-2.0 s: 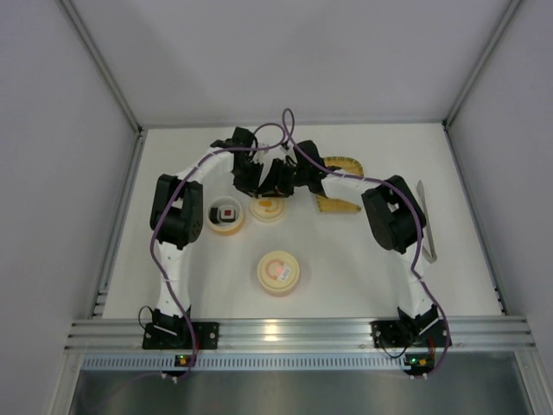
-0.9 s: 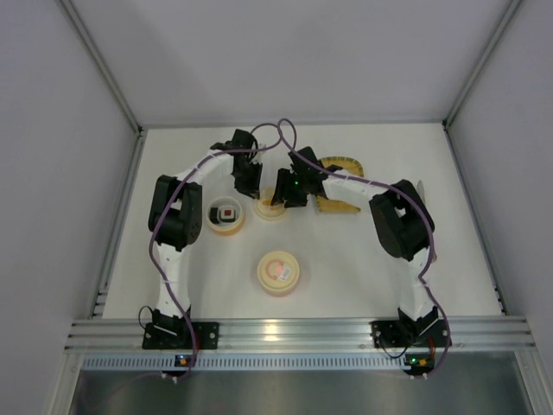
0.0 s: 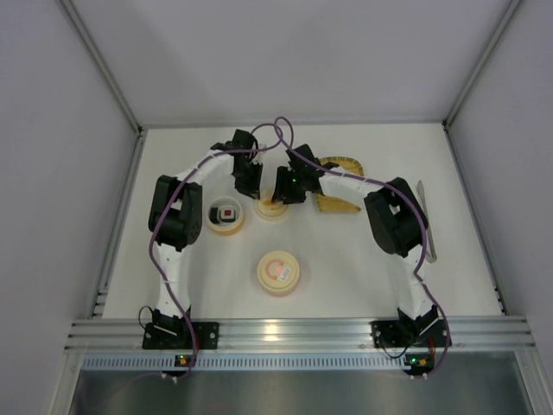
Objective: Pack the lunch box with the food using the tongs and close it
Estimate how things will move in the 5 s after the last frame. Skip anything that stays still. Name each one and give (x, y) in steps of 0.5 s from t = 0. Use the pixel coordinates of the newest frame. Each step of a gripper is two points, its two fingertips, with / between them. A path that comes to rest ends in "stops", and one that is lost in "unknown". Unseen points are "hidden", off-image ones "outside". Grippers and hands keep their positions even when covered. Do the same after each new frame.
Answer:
robot's left gripper: (257, 199)/(259, 199) (257, 199)/(259, 199) (255, 199)/(257, 200) (252, 200)/(255, 200) (259, 201)/(261, 202) (254, 202)/(264, 203) (251, 188)/(262, 190) (264, 202)/(279, 202) (264, 206)/(278, 207) (274, 206)/(285, 207) (279, 207)/(280, 207)
robot's right gripper: (272, 202)/(282, 203) (280, 203)/(281, 203) (277, 203)/(278, 203) (272, 201)/(272, 201) (259, 202)/(260, 202) (271, 188)/(275, 190) (295, 167)/(313, 170) (354, 148)/(376, 155) (353, 154)/(374, 161) stops

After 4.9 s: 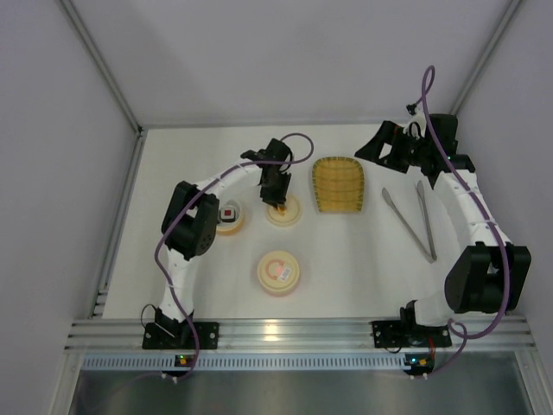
cream round lid with orange tab: (283, 210) (267, 184) (218, 195) (220, 206) (222, 205) (223, 210) stops
robot's left gripper: (278, 206)/(283, 207) (272, 185)/(272, 185) (216, 190)/(216, 190) (219, 202)/(219, 202) (221, 200)/(221, 200) (222, 206)/(222, 206) (223, 206)/(223, 207) (219, 207)/(231, 210) (217, 206)/(231, 210) (216, 212)/(229, 216) (219, 210)/(234, 215)

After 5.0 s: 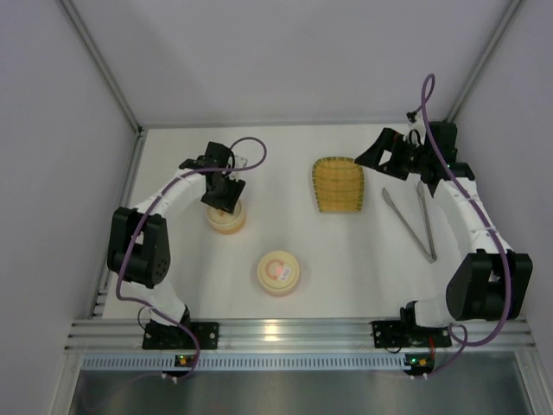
robot's left gripper: (219, 210)/(233, 216) (220, 209)/(234, 215) (221, 208)/(236, 214) (224, 207)/(236, 213) (228, 210)/(237, 213) (232, 212)/(240, 216) (226, 188)/(236, 192) (229, 209)/(235, 211) (228, 205)/(240, 211) (228, 207)/(238, 213) (230, 218)/(237, 226)

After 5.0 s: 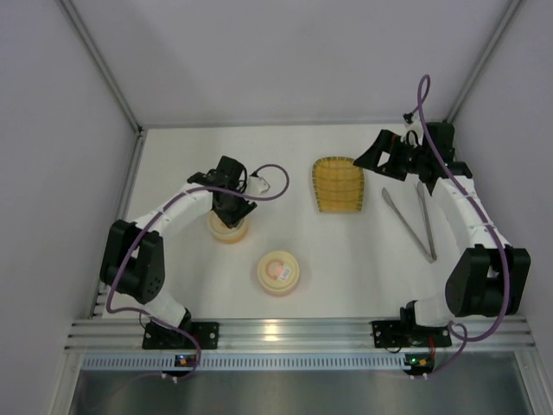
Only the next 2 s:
cream round lid with orange tab: (228, 222) (231, 247) (229, 279) stops
round yellow lunch box with sushi: (229, 225) (232, 249) (230, 281) stops
robot's left gripper: (230, 219)/(237, 228) (232, 245)/(235, 256) (230, 276)/(230, 288) (239, 267)/(241, 280) (220, 192)/(240, 205)

